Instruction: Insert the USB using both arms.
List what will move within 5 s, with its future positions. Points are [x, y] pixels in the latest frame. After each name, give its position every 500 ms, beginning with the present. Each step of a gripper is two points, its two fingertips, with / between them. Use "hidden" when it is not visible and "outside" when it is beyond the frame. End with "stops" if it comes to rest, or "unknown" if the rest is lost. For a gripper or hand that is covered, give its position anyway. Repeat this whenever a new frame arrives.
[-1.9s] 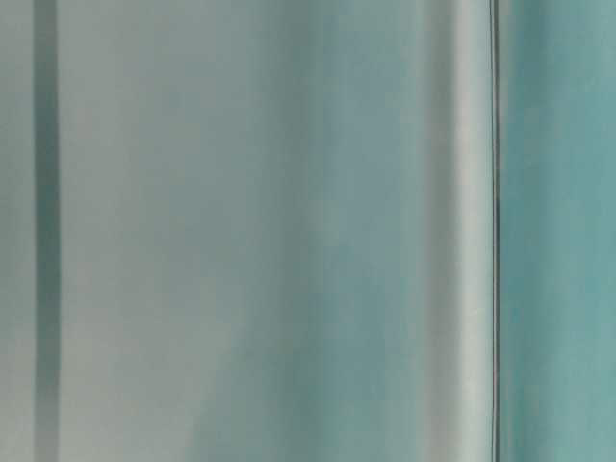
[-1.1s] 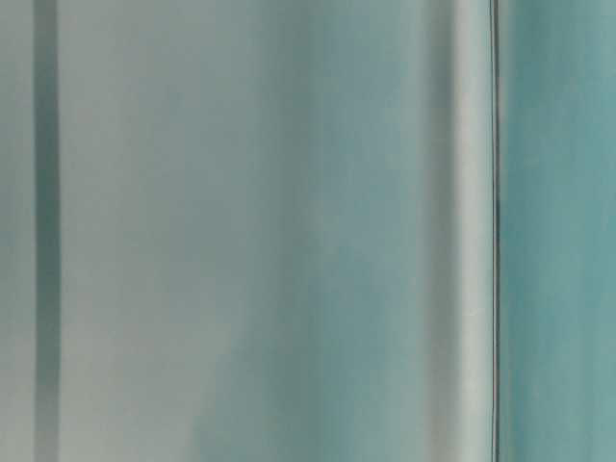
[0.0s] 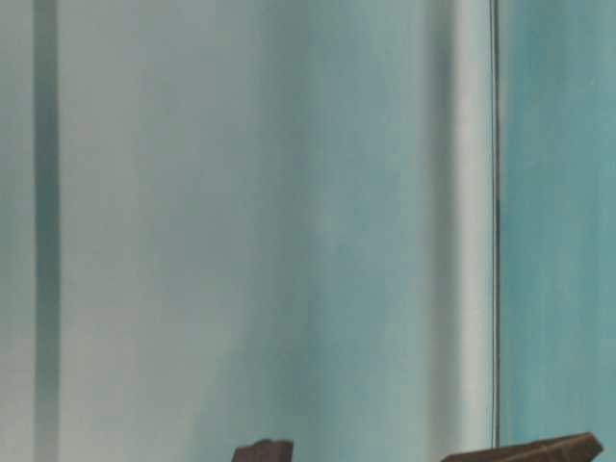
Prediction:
left gripper: [599, 445]/[592, 452] [602, 423]/[595, 432] [609, 419]/[602, 427] [614, 416]/[607, 424] outside outside outside outside outside outside outside

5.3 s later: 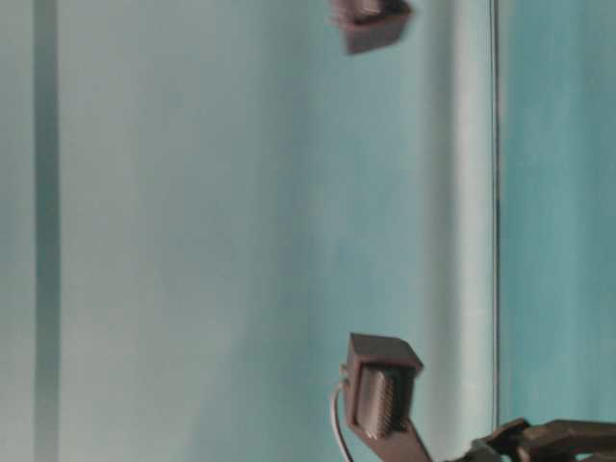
black male USB plug: hidden hidden hidden hidden [350, 10] [333, 6] [327, 24] [351, 55] [375, 86] [393, 103] [413, 88]
black female USB socket: hidden hidden hidden hidden [339, 329] [368, 275] [400, 227] [415, 205] [430, 183] [441, 166] [446, 167]
left gripper: outside outside outside outside [322, 351]/[373, 349] [351, 300]/[406, 297] [382, 255]/[439, 252] [396, 232]/[453, 231] [410, 208]/[466, 211] [420, 192]/[476, 196] [426, 192]/[481, 197]
right gripper: outside outside outside outside [334, 8]/[370, 1] [316, 3]/[350, 0] [308, 31]/[349, 17] [332, 64]/[373, 50] [356, 97]/[397, 83] [374, 116]/[415, 101] [394, 104]/[436, 87]

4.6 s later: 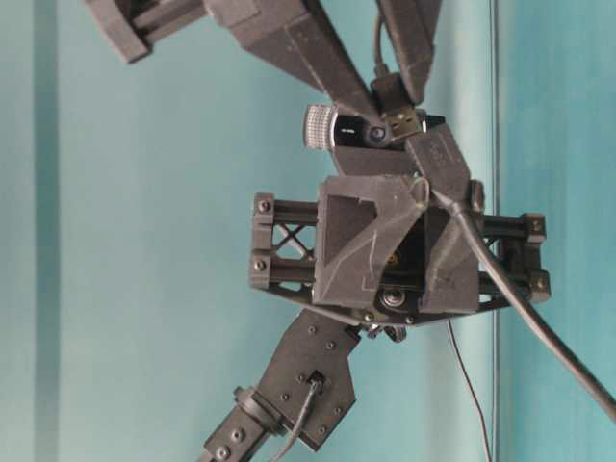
black male USB plug: [395, 102] [418, 84] [433, 91] [444, 97] [440, 99] [428, 99] [419, 89] [415, 88] [412, 87] [415, 83] [432, 60]
black female USB socket: [442, 165] [447, 167] [458, 166] [469, 165] [472, 162] [460, 158] [453, 153] [446, 143] [438, 134] [439, 131] [448, 112]
left gripper: [421, 191]/[477, 194] [427, 192]/[482, 197] [436, 193]/[492, 197] [447, 192]/[504, 197] [452, 187]/[508, 193] [439, 180]/[494, 186] [432, 172]/[484, 179] [425, 162]/[477, 169] [418, 152]/[471, 158] [418, 148]/[470, 153] [427, 128]/[475, 135]
right gripper: [376, 116]/[417, 100] [399, 101]/[441, 83] [414, 109]/[457, 90] [426, 117]/[468, 96] [422, 119]/[464, 99] [410, 118]/[452, 99] [403, 109]/[444, 91] [401, 111]/[441, 92] [399, 112]/[439, 92] [401, 109]/[442, 91] [359, 123]/[467, 81]

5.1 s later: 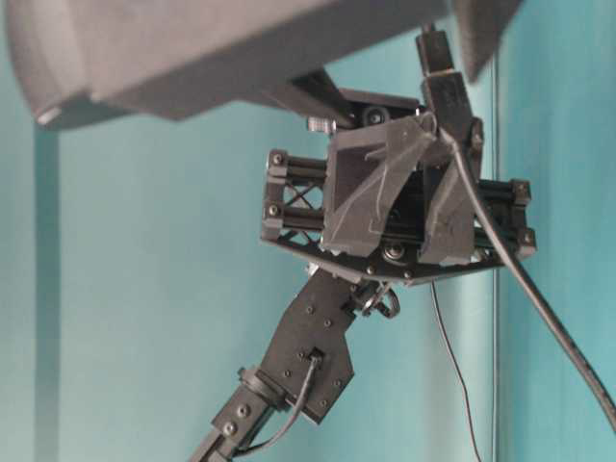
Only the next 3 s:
black male USB plug: [435, 56] [490, 78] [545, 100] hidden hidden hidden hidden
black female USB socket: [449, 109] [505, 131] [560, 154] hidden hidden hidden hidden
left gripper: [428, 125]/[476, 132] [505, 154]/[526, 159] [581, 183]/[575, 187] outside outside [272, 218]/[262, 225] [106, 414]/[97, 421]

